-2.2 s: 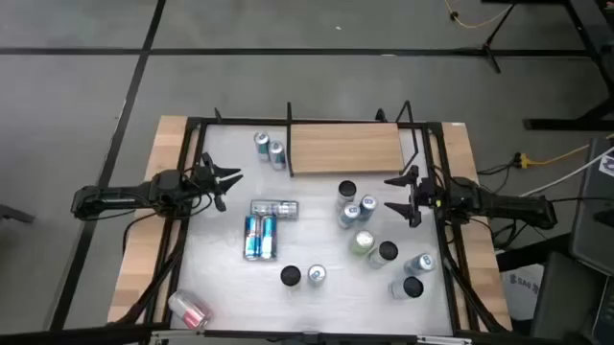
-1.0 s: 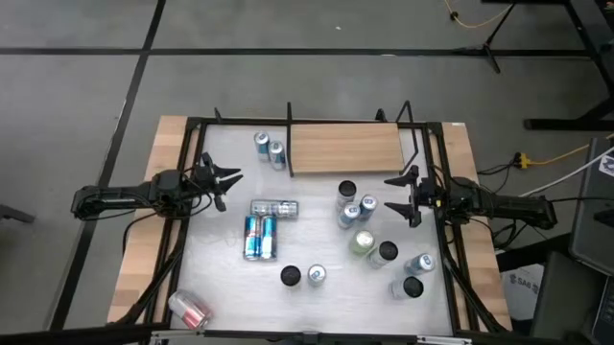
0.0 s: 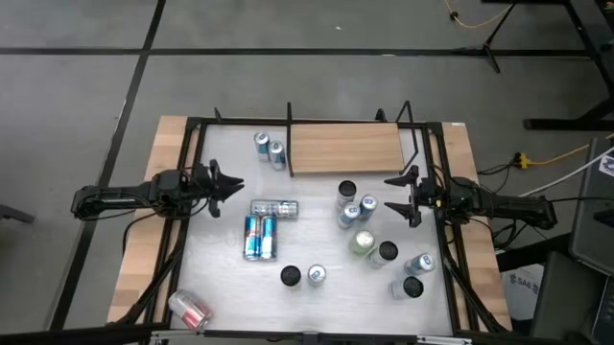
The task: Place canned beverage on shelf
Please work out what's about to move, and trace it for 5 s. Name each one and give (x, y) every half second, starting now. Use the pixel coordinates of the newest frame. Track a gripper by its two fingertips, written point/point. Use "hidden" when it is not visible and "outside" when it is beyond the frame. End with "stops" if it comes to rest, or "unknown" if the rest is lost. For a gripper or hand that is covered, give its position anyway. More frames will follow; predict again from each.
robot's right gripper: (384, 203)/(384, 183) (387, 200)/(386, 181) (388, 196)/(385, 175) (365, 197)/(366, 175) (369, 204)/(368, 182) (373, 207)/(370, 185) (371, 207)/(371, 185) (366, 211)/(368, 189) (366, 215)/(367, 194) stops

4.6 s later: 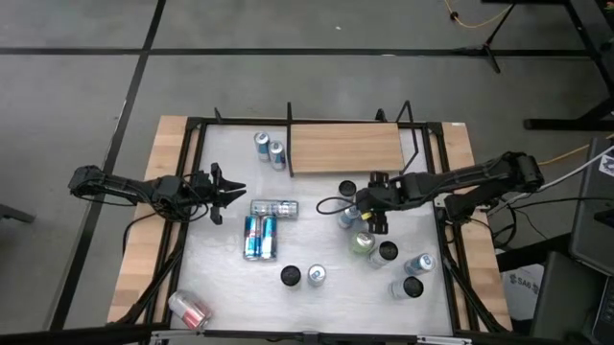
slim blue and silver can: (366, 207) (371, 205) (380, 177) (388, 148) (390, 137) (391, 130) (391, 123) stops
robot's right gripper: (365, 213)/(366, 198) (372, 211)/(372, 196) (385, 192)/(385, 176) (390, 149)/(391, 133) (390, 126)/(393, 112) (392, 126)/(395, 114) (390, 121)/(396, 110) (391, 121)/(397, 110) (391, 121)/(398, 109) (390, 122)/(398, 108) (393, 118)/(402, 104)

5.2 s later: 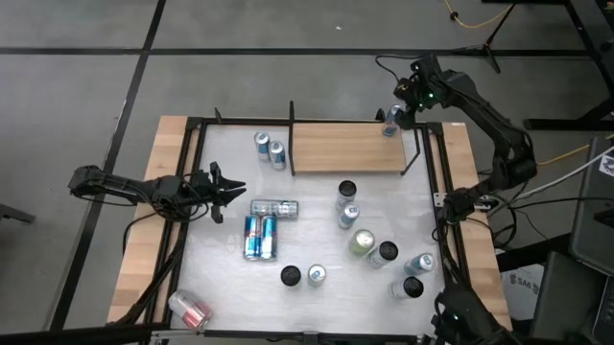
robot's left gripper: (247, 185)/(247, 190) (246, 185)/(247, 189) (244, 183)/(244, 188) (261, 185)/(262, 190) (276, 195)/(276, 200) stops
robot's right gripper: (395, 115)/(404, 101) (387, 121)/(392, 105) (371, 168)/(368, 147) (366, 202)/(362, 180) (354, 224)/(353, 202) (354, 219)/(357, 198) (354, 221)/(357, 200) (350, 219)/(354, 199) (348, 221)/(350, 201) stops

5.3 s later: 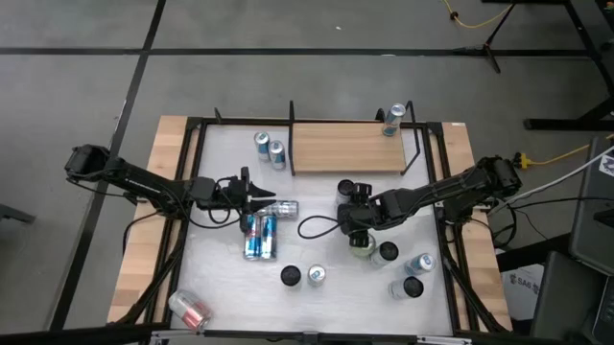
slim blue and silver can: hidden hidden hidden hidden (390, 147) (392, 139) stops
robot's right gripper: (347, 224)/(348, 206) (348, 222)/(349, 207) (367, 218)/(368, 202) (383, 187)/(387, 171) (389, 145)/(396, 132) (397, 138)/(404, 126) stops

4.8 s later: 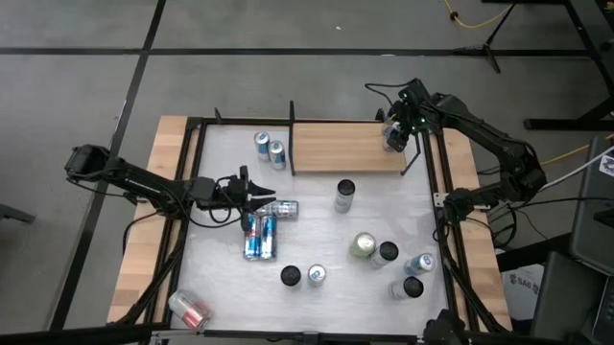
robot's left gripper: (276, 193)/(277, 198) (276, 193)/(277, 198) (276, 193)/(277, 198) (276, 193)/(277, 198) (276, 193)/(277, 198) (276, 193)/(277, 198) (271, 163)/(273, 168) (272, 126)/(280, 136) (290, 114)/(299, 127) (283, 123)/(287, 138) (278, 125)/(281, 139)
robot's right gripper: (392, 138)/(400, 127) (393, 138)/(401, 127) (393, 138)/(401, 127) (393, 142)/(403, 128) (393, 141)/(404, 126) (395, 136)/(407, 120) (390, 116)/(402, 100) (379, 119)/(388, 103) (370, 131)/(376, 113) (367, 137)/(372, 118) (367, 137)/(371, 118)

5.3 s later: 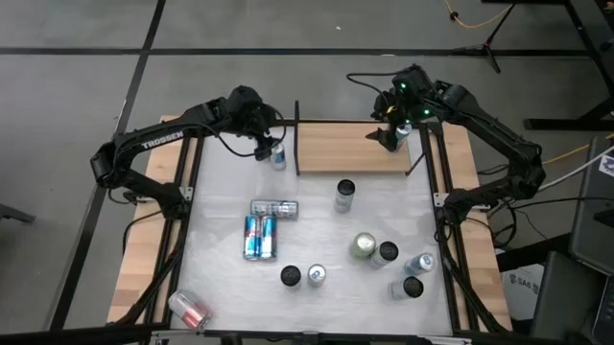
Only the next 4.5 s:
robot's left gripper: (280, 128)/(282, 141) (281, 129)/(283, 143) (280, 127)/(282, 147) (278, 136)/(280, 156) (274, 138)/(278, 157) (277, 139)/(280, 158) (279, 142)/(281, 162) (278, 146)/(280, 164) (281, 152)/(281, 165) (281, 152)/(283, 164)

